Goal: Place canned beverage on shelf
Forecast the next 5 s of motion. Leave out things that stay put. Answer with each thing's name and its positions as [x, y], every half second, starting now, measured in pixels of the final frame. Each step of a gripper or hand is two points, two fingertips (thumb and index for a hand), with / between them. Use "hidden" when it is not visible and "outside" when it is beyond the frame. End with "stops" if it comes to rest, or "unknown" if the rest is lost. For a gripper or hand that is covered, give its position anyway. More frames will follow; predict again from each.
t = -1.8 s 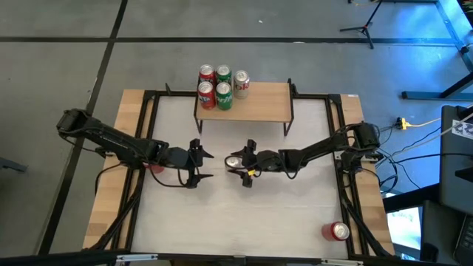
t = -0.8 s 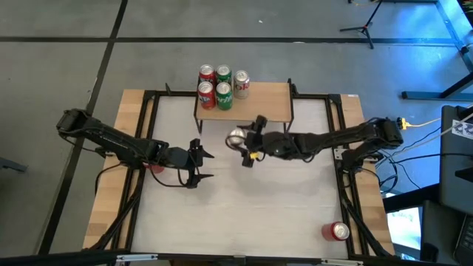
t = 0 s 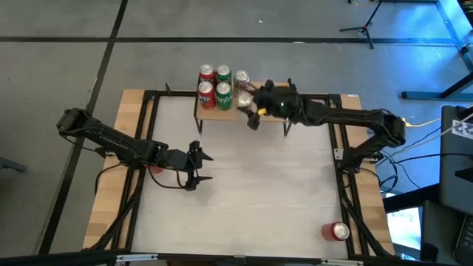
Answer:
robot's left gripper: [214, 161]/[213, 178] [214, 161]/[213, 178] [214, 161]/[213, 177] [214, 161]/[213, 177] [214, 161]/[213, 177] [214, 161]/[213, 178] [214, 161]/[213, 178] [214, 161]/[213, 178] [217, 161]/[216, 178] [226, 161]/[225, 179] [231, 175]/[228, 193]
robot's right gripper: [238, 107]/[244, 94] [239, 102]/[246, 90] [238, 99]/[246, 87] [237, 98]/[245, 86] [235, 98]/[243, 86] [235, 99]/[245, 84] [234, 96]/[244, 81] [254, 119]/[261, 101] [286, 169]/[289, 149] [310, 198]/[315, 177] [329, 224]/[335, 204]

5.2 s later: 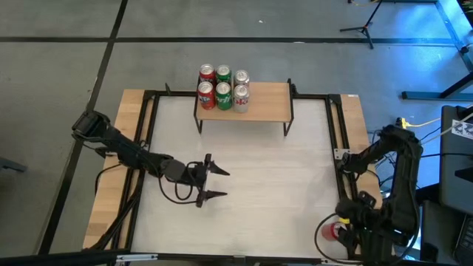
red soda can: [335, 231] [335, 231] [335, 231] [335, 231] [331, 230] [313, 217] [290, 180] [272, 132] [270, 93] [265, 85] [264, 84]
robot's left gripper: [230, 175]/[228, 194] [230, 175]/[228, 193] [230, 176]/[228, 194] [230, 176]/[228, 194] [230, 176]/[228, 194] [229, 179]/[226, 197] [229, 177]/[226, 196] [224, 174]/[220, 192] [226, 163]/[224, 181] [227, 159]/[225, 176] [227, 155]/[226, 172]
robot's right gripper: [336, 228]/[345, 210] [338, 241]/[348, 223] [336, 238]/[347, 221] [335, 237]/[345, 220] [335, 236]/[341, 222] [316, 225]/[320, 208] [291, 191]/[293, 174] [278, 139]/[281, 123] [274, 97]/[281, 84] [267, 88]/[273, 76] [268, 88]/[273, 76]

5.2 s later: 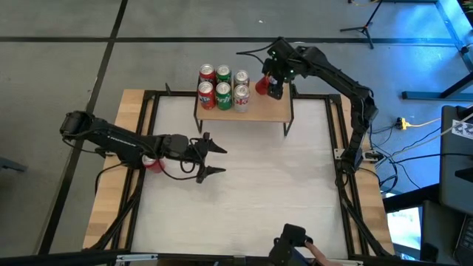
human hand: [309, 263]/[306, 242] [311, 264]/[310, 245] [314, 265]/[313, 249] [311, 265]/[310, 246] [310, 263]/[307, 240] [324, 265]/[328, 256] [321, 265]/[325, 257] [318, 265]/[321, 258] [315, 265]/[316, 257] [308, 262]/[311, 249] [308, 261]/[310, 246]
robot's right gripper: [268, 88]/[273, 75] [268, 89]/[272, 76] [272, 88]/[276, 76] [273, 91]/[277, 79] [269, 89]/[274, 74] [278, 89]/[284, 73] [283, 97]/[290, 81] [283, 99]/[289, 85] [279, 95]/[280, 90] [275, 87]/[276, 83] [270, 82]/[271, 78]

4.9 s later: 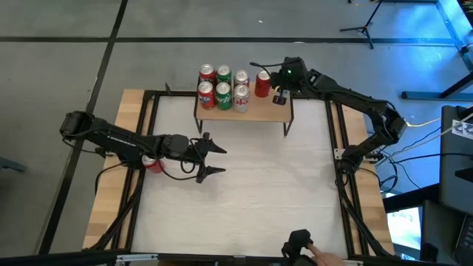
human hand: [306, 260]/[308, 245] [314, 263]/[318, 253] [319, 265]/[324, 258] outside outside outside outside outside outside outside outside
robot's left gripper: [227, 153]/[226, 170] [227, 153]/[226, 170] [229, 150]/[228, 167] [226, 153]/[226, 170] [195, 155]/[201, 169] [160, 148]/[171, 160] [157, 149]/[166, 162] [148, 151]/[157, 163] [146, 155]/[154, 167] [147, 154]/[155, 166] [153, 151]/[161, 163]
robot's right gripper: [272, 81]/[273, 77] [268, 80]/[269, 76] [280, 87]/[282, 82] [272, 140]/[273, 135] [264, 179]/[263, 173] [260, 189]/[259, 184] stops

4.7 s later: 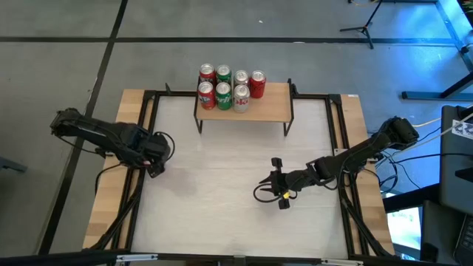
red soda can: [154, 163] [154, 163] [154, 163] [154, 163] [154, 163] [159, 165] [184, 171] [207, 174] [228, 176] [245, 177] [243, 178]
robot's left gripper: [150, 154]/[158, 167] [151, 149]/[160, 162] [154, 147]/[164, 163] [148, 152]/[158, 167] [152, 157]/[161, 171] [153, 161]/[160, 172] [171, 162]/[179, 172] [201, 172]/[206, 184] [227, 172]/[233, 185] [240, 170]/[244, 183] [237, 170]/[242, 183]
robot's right gripper: [260, 189]/[259, 184] [260, 189]/[259, 183] [260, 189]/[259, 183] [260, 189]/[259, 183] [260, 189]/[259, 183] [260, 189]/[259, 183] [258, 188]/[257, 182] [273, 190]/[272, 178] [281, 188]/[281, 176] [286, 188]/[288, 176] [286, 188]/[287, 176]

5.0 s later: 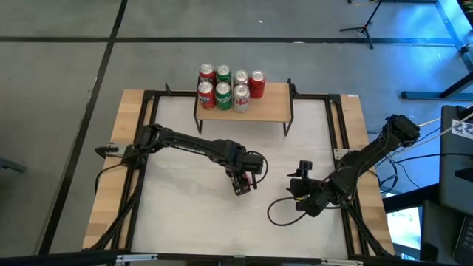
robot's left gripper: [237, 170]/[242, 183] [239, 169]/[244, 184] [241, 170]/[246, 185] [240, 168]/[244, 184] [221, 161]/[225, 178] [204, 169]/[208, 185] [212, 176]/[215, 192] [220, 180]/[221, 197] [228, 176]/[230, 191] [236, 182]/[236, 198] [239, 190]/[238, 206]
robot's right gripper: [286, 188]/[287, 176] [286, 188]/[287, 176] [285, 188]/[287, 177] [285, 189]/[286, 177] [280, 192]/[281, 180] [264, 201]/[266, 181] [250, 189]/[255, 171] [251, 193]/[255, 175] [251, 189]/[256, 172] [249, 185]/[255, 169] [253, 180]/[259, 164]

